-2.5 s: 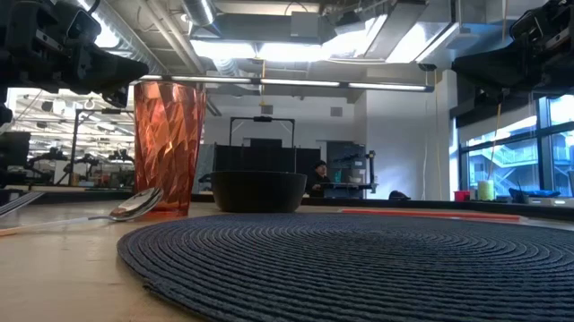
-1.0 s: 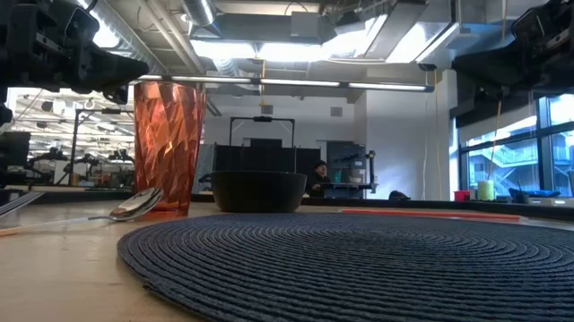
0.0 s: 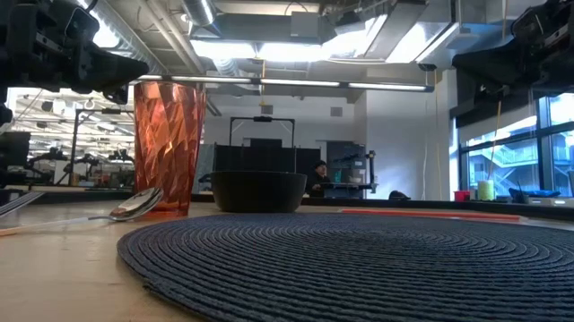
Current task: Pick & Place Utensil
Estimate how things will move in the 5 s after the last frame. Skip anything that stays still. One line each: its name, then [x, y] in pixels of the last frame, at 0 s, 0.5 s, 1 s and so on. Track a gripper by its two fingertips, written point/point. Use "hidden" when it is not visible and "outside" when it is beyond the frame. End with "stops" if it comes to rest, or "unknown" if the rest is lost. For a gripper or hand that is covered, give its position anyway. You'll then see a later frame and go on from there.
black bowl: [259, 191] [259, 191] [259, 191] [259, 191] [259, 191] [260, 190] [273, 188] [299, 156] [332, 104] [368, 103] [393, 128]
robot's right gripper: [449, 59]/[449, 60] [421, 61]/[421, 62] [327, 88]/[327, 88] [300, 142]/[294, 139] [284, 160]/[274, 155] [284, 192]/[274, 184] [279, 188]/[278, 188] [281, 150]/[280, 150] [326, 57]/[325, 57] [389, 98]/[388, 98] [415, 119]/[414, 119]

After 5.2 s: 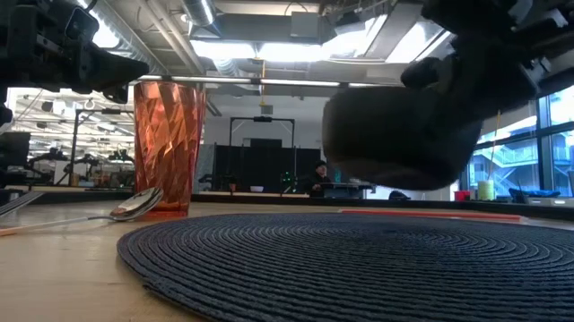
black bowl: [402, 138] [387, 171] [386, 190] [399, 189] stops
round dark woven placemat: [368, 261] [358, 263] [352, 265] stops
robot's right gripper: [426, 128]/[425, 128] [435, 193]/[434, 193] [457, 189]/[456, 188] [459, 184]/[456, 184] [474, 183]/[439, 179] [460, 97]/[424, 99] outside outside [406, 21]/[406, 21] [402, 55]/[402, 55] [401, 71]/[401, 71]

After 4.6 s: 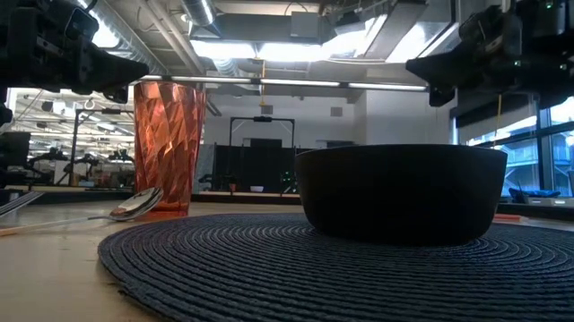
robot's left gripper: [148, 69]/[147, 69] [148, 67]/[147, 67] [149, 59]/[149, 58] [161, 25]/[161, 25] [180, 9]/[180, 9] outside [149, 21]/[149, 21] [149, 29]/[149, 29] [151, 51]/[151, 51] stops
robot's right gripper: [402, 61]/[402, 61] [401, 68]/[401, 69] [402, 65]/[401, 65] [402, 64]/[401, 65] [402, 65]/[401, 66] [405, 64]/[404, 65] [401, 69]/[401, 70] [322, 53]/[321, 54] [238, 37]/[232, 40] [200, 74]/[189, 71] [196, 79]/[187, 78]

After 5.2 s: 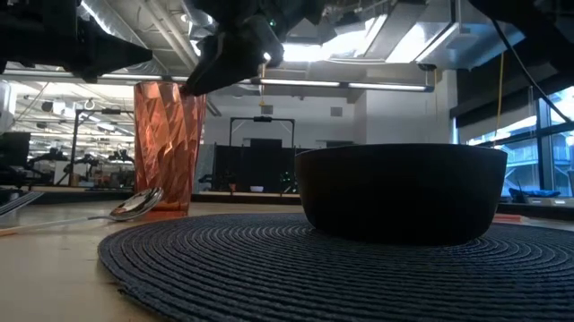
red translucent cup: [167, 146] [178, 145] [189, 101] [319, 46] [452, 74] [476, 128] [479, 145] stops
robot's left gripper: [151, 55]/[152, 55] [151, 55]/[152, 55] [152, 56]/[152, 56] [152, 58]/[152, 58] [152, 58]/[152, 58] [152, 58]/[152, 58] [152, 61]/[152, 61] [152, 61]/[152, 61] [152, 62]/[152, 61] [152, 66]/[152, 66] [152, 68]/[152, 68]
robot's right gripper: [194, 84]/[185, 84] [183, 100]/[180, 100] [201, 59]/[201, 59] [335, 5]/[334, 6] [459, 37]/[458, 38] [486, 76]/[484, 77] [483, 99]/[481, 99] [494, 95]/[478, 100] [493, 35]/[467, 51] outside outside

